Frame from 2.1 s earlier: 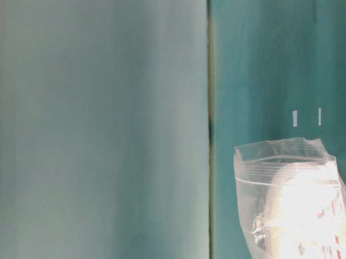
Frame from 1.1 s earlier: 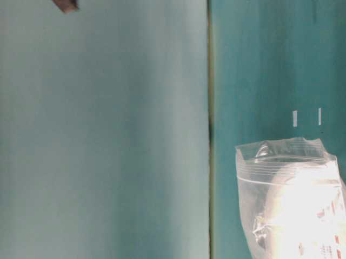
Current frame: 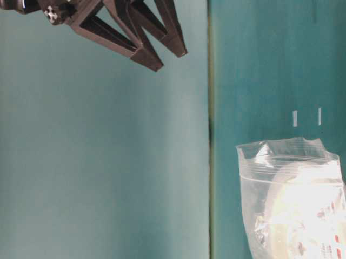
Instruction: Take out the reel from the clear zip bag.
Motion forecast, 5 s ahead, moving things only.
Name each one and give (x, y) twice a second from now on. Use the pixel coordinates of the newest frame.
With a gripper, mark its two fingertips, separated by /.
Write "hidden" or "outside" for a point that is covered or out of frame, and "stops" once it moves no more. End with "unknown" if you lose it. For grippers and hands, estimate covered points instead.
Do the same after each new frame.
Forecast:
black gripper: (159, 69)/(183, 54) (162, 70)/(185, 55) (164, 71)/(187, 56) (173, 71)/(195, 56) (193, 71)/(215, 54) (213, 71)/(234, 51) (246, 123)/(266, 95) (265, 157)/(282, 125) (267, 171)/(288, 144) (275, 175)/(295, 150) (284, 180)/(302, 156)

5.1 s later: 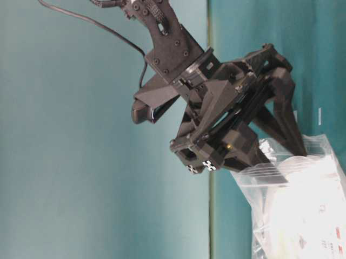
white component reel: (305, 238) (305, 236) (304, 234) (301, 226) (297, 195) (296, 150) (297, 111) (297, 78) (296, 58) (296, 44) (298, 40)
black gripper: (285, 181)/(304, 157) (284, 175)/(297, 158) (283, 168)/(291, 160) (277, 157)/(282, 152) (266, 126)/(271, 121) (260, 81)/(264, 76) (260, 42)/(265, 37) (260, 11)/(265, 8) (259, 0)/(264, 0) outside outside

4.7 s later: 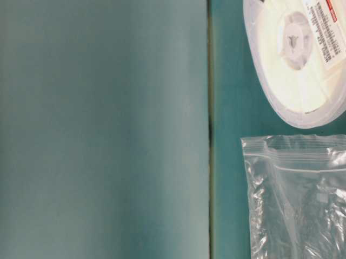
white component reel: (297, 41) (298, 39) (301, 36) (307, 41) stops
black gripper: outside outside outside outside outside outside (217, 16)/(236, 4) (179, 27)/(195, 18) (155, 22)/(163, 19) (144, 13)/(150, 11) (137, 3)/(143, 1)

